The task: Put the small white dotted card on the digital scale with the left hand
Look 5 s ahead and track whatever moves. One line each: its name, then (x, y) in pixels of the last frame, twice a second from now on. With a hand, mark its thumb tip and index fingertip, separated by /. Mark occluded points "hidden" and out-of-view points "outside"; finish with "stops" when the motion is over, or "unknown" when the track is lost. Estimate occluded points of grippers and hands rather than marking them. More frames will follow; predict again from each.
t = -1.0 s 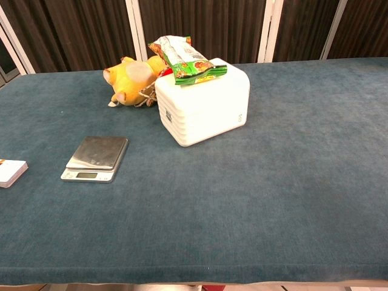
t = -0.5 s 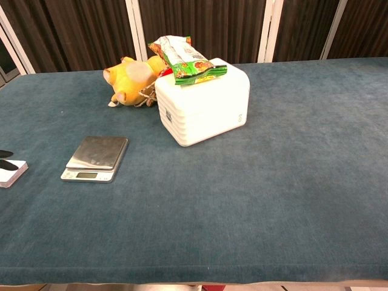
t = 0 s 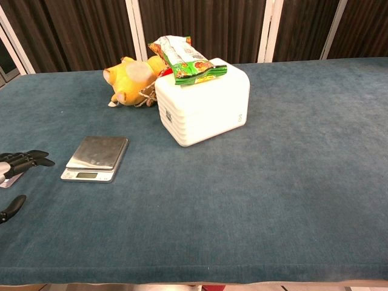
deck of playing cards with orange band: (6, 173) (6, 173) (6, 173) (6, 173) (6, 173) (6, 173) (6, 173) (6, 173) (5, 174) (6, 172) (15, 145)
left robot hand: (24, 196)/(54, 164) (31, 199)/(59, 172) (37, 201)/(65, 175) (39, 202)/(67, 175) (41, 203)/(69, 175) (40, 195)/(67, 159) (16, 184)/(47, 144) (2, 187)/(27, 151) (0, 188)/(20, 160) (0, 185)/(17, 161) (8, 159)/(30, 133)

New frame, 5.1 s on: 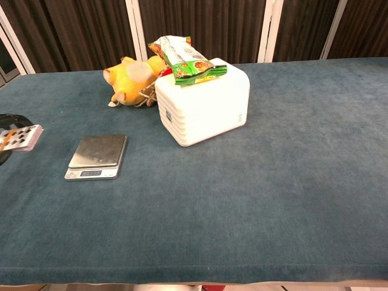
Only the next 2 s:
deck of playing cards with orange band: (17, 139) (79, 141) (85, 147) (86, 151) (86, 151)
left robot hand: (10, 152)/(33, 126) (73, 153)/(94, 128) (77, 157)/(97, 124) (65, 150)/(85, 102) outside

